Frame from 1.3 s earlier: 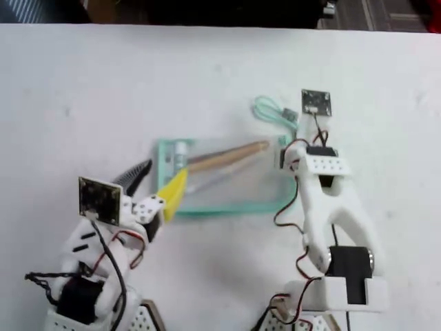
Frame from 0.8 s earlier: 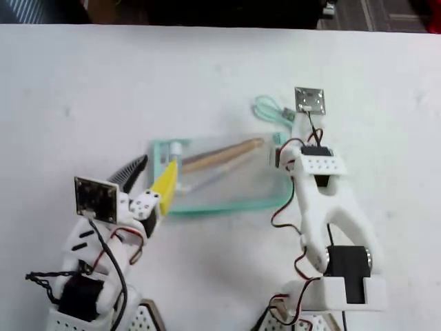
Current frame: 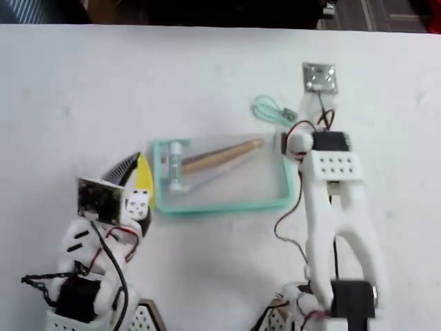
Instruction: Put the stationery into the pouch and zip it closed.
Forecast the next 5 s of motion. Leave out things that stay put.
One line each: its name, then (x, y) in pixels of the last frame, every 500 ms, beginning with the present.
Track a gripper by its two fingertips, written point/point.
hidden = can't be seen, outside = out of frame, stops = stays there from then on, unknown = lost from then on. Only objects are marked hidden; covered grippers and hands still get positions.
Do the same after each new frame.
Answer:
left gripper: (139, 152)/(141, 154) (99, 165)/(101, 167) (89, 157)/(92, 159) (72, 178)/(76, 180) (72, 192)/(76, 193) (83, 193)/(86, 195) (115, 167)/(119, 168) (131, 172)/(135, 172) (135, 177)/(140, 178) (138, 200)/(142, 201) (137, 207)/(141, 208)
right gripper: (294, 138)/(317, 138) (298, 126)/(358, 131) (315, 149)/(392, 145) (336, 208)/(419, 206) (335, 225)/(416, 224) (324, 217)/(400, 217) (301, 174)/(362, 175) (286, 177)/(336, 179) (280, 186)/(328, 188) (279, 218)/(321, 217) (278, 226)/(320, 223)

